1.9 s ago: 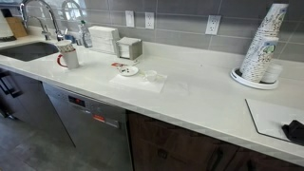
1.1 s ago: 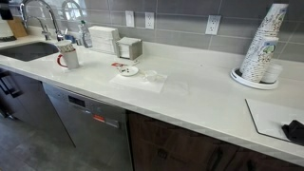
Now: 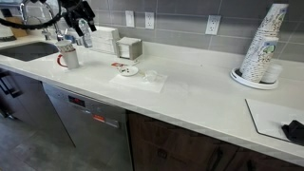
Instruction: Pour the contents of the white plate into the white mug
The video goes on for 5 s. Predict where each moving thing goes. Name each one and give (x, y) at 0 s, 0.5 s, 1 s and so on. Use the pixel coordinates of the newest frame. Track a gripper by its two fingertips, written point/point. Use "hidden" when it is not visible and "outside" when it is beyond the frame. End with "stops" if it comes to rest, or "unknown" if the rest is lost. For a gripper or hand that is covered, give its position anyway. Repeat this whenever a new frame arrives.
gripper: (95, 31)/(83, 36) (107, 39)/(96, 44) (107, 38)/(96, 43) (115, 46)/(104, 50) (122, 57)/(113, 61) (122, 60)/(113, 64) (122, 59)/(114, 64) (122, 61)/(115, 68) (125, 63)/(119, 70) (124, 67)/(121, 70) (125, 67)/(122, 69)

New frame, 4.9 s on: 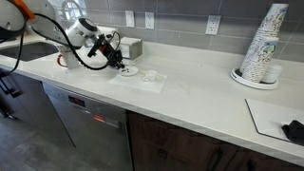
small white plate: (128, 71) (129, 70) (129, 70) (131, 68) (134, 64) (138, 59) (139, 59) (138, 61) (139, 57) (141, 57) (142, 57)
small dark beans: (126, 71) (126, 70) (127, 69) (128, 68) (132, 63) (137, 58) (137, 58) (135, 59) (142, 64) (145, 64) (147, 64)
gripper: (124, 67)/(122, 69) (125, 67)/(123, 70) (124, 68)/(123, 69) (124, 67)/(123, 68) (125, 58)/(125, 59) (134, 53)/(133, 53) (134, 55)/(133, 55) (132, 56)/(131, 56) (133, 52)/(132, 52) (133, 52)/(132, 52) (136, 52)/(135, 52)

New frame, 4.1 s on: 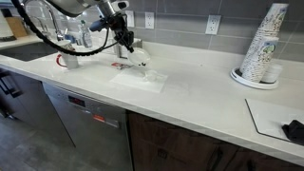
small white plate: (139, 57) (141, 57) (142, 57) (143, 57) (143, 58) (143, 59) stops
small dark beans: (143, 64) (145, 64) (147, 64) (148, 64) (148, 65) (148, 66) stops
gripper: (133, 52)/(132, 52) (133, 52)/(132, 52) (137, 52)/(136, 52) (136, 53)/(135, 53) (138, 53)/(137, 53) (138, 53)/(137, 53) stops

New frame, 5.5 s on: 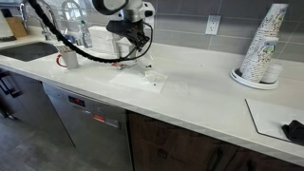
small white plate: (145, 59) (145, 59) (145, 57) (145, 57) (142, 58) (134, 61) (131, 62) (131, 63) (129, 64) (129, 66) (130, 69)
gripper: (140, 51)/(139, 51) (139, 51)/(138, 50) (140, 49)/(138, 48) (141, 48)/(140, 47) (137, 50)/(135, 49) (128, 55)/(127, 55) (124, 59)/(123, 59) (124, 59)/(123, 60) (123, 63)/(122, 63) (123, 65)/(122, 65) (125, 67)/(124, 68)

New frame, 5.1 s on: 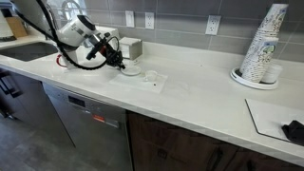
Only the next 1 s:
gripper: (125, 68)/(124, 69) (126, 67)/(123, 69) (121, 53)/(113, 60)

